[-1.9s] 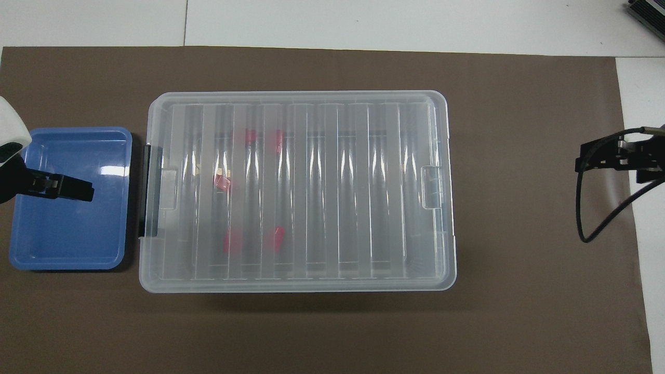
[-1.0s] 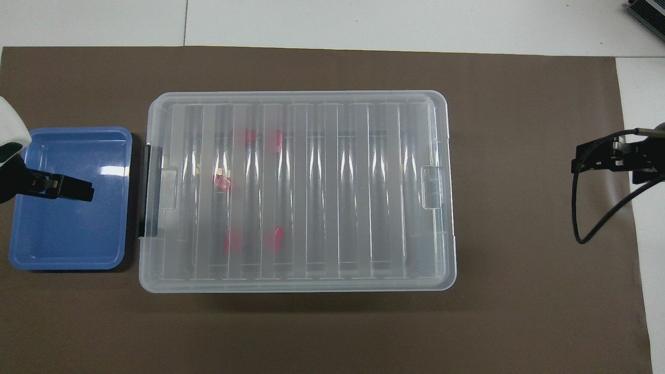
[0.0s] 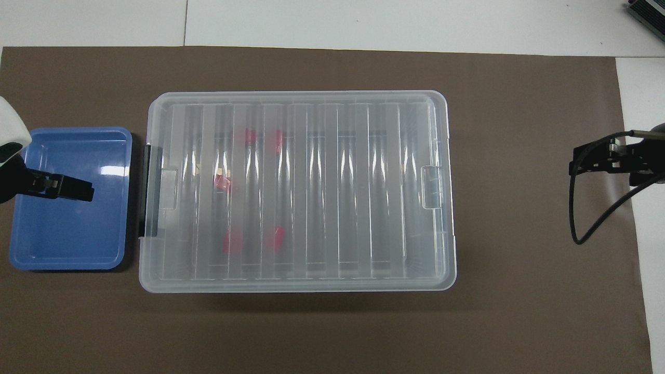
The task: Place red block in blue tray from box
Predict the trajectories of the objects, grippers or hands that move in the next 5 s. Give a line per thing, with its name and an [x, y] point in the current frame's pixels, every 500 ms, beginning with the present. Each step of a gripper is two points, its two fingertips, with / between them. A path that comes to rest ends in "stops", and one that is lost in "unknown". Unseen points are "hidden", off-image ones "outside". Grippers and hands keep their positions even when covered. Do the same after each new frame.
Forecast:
robot's right gripper: [633, 178]/[576, 169] [633, 178]/[576, 169] [620, 180]/[566, 171] [610, 186]/[556, 179] [607, 187]/[553, 180] [607, 188]/[553, 180] [590, 184]/[536, 179] [516, 189]/[467, 186] [500, 196]/[454, 192] [497, 198]/[452, 195] [493, 198]/[449, 195]

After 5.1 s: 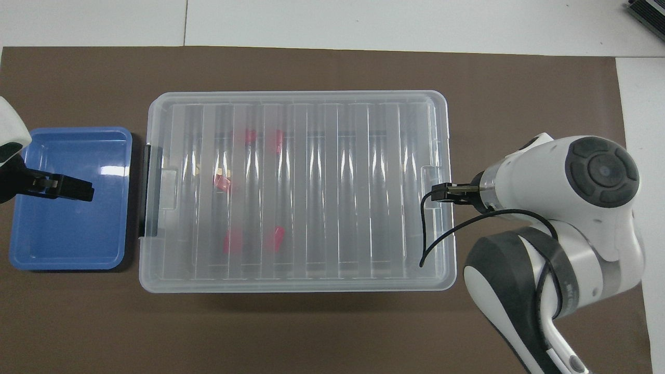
clear plastic box lid: [298, 191] [298, 191] [299, 191] [308, 190] [335, 190] [378, 188] [402, 188] [416, 188] stops
robot's left gripper: [87, 193]/[31, 187] [87, 193]/[31, 187] [87, 193]/[31, 187] [87, 193]/[31, 187] [96, 191]/[40, 188] [170, 180]/[119, 189] [207, 182]/[164, 195] [220, 167]/[184, 189] [216, 170]/[183, 193] [227, 176]/[198, 199] [229, 175]/[201, 199]
robot's right gripper: [492, 197]/[448, 193] [488, 194]/[445, 191] [487, 193]/[447, 190] [501, 190]/[461, 186] [542, 185]/[501, 180] [578, 185]/[536, 180] [598, 187]/[556, 182] [603, 187]/[560, 182] [607, 188]/[563, 182] [615, 184]/[569, 179] [578, 182]/[527, 175]

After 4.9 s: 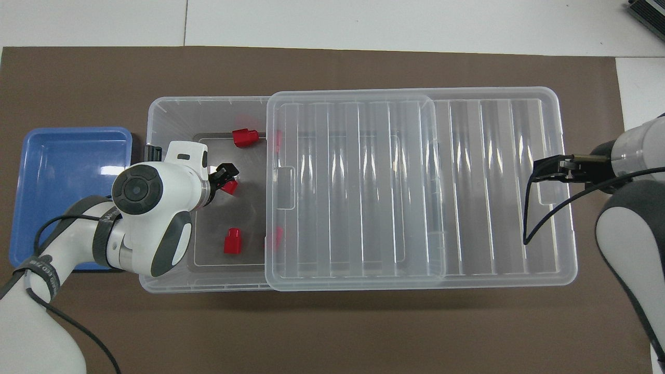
robot's left gripper: [229, 175]/[201, 199] [229, 176]/[201, 199] [235, 176]/[206, 199] [229, 170]/[197, 187] [228, 158]/[191, 163] [237, 163]/[200, 162] [240, 174]/[203, 175] [239, 174]/[204, 175] [233, 174]/[212, 175] [231, 173]/[217, 174] [228, 177]/[214, 178]
robot's right gripper: [590, 182]/[541, 176] [593, 175]/[537, 166] [606, 162]/[549, 152] [615, 170]/[558, 158] [625, 175]/[568, 164] stops

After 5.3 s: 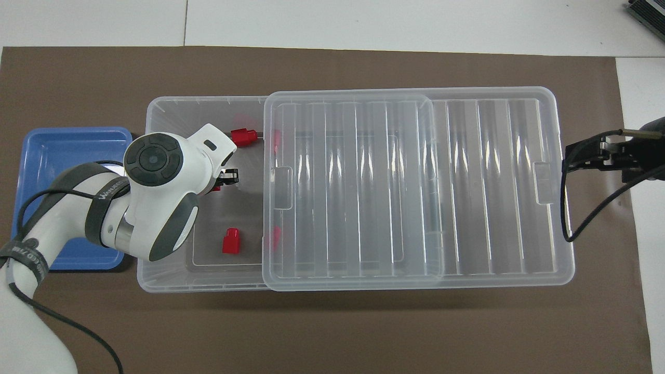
red block: [216, 179] [205, 185] [125, 192] [16, 198] [33, 191] [59, 186] [68, 189] [88, 186] stops
robot's left gripper: [219, 179]/[204, 180] [206, 187]/[190, 189] [138, 194]/[118, 195] [16, 203]/outside [42, 195]/[25, 194] [71, 189]/[54, 189] [57, 195]/[41, 193] [98, 188]/[84, 187] [100, 187]/[82, 186] [106, 186]/[68, 183] [91, 165]/[49, 164]
robot's right gripper: [625, 175]/[569, 166] [627, 178]/[570, 169] [628, 178]/[571, 169] [633, 179]/[576, 169] [633, 179]/[576, 169] [633, 179]/[576, 169] [633, 179]/[576, 169] [632, 179]/[576, 169] [604, 172]/[585, 168] [586, 172]/[586, 172] [576, 174]/[575, 174]

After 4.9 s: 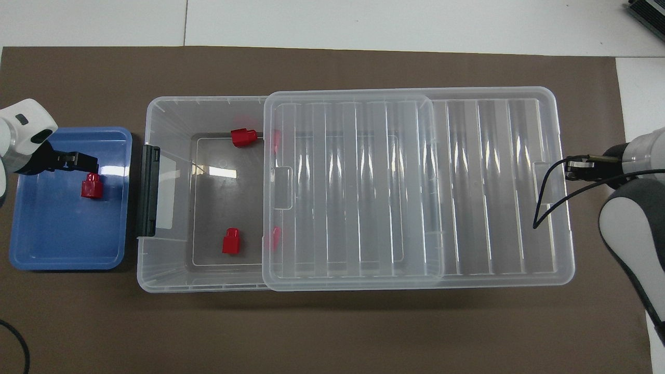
clear plastic box lid: [416, 188] [406, 189] [378, 190] [346, 190] [329, 191] [316, 191] [303, 191] stops
robot's left gripper: [92, 167]/[51, 166] [107, 172]/[61, 176] [87, 211]/[35, 216] [76, 227]/[19, 230] [84, 216]/[28, 219] [100, 198]/[45, 199] [105, 199]/[48, 198] [111, 195]/[55, 193] [118, 176]/[63, 173] [111, 175]/[55, 173] [105, 175]/[48, 173]
robot's right gripper: [576, 174]/[576, 174] [566, 175]/[566, 175] [537, 178]/[536, 178] [505, 185]/[504, 185] [482, 190]/[482, 190] [473, 192]/[472, 192] [464, 195]/[463, 195] [466, 194]/[466, 194] [527, 186]/[524, 186] [607, 172]/[563, 163] [646, 161]/[589, 151]

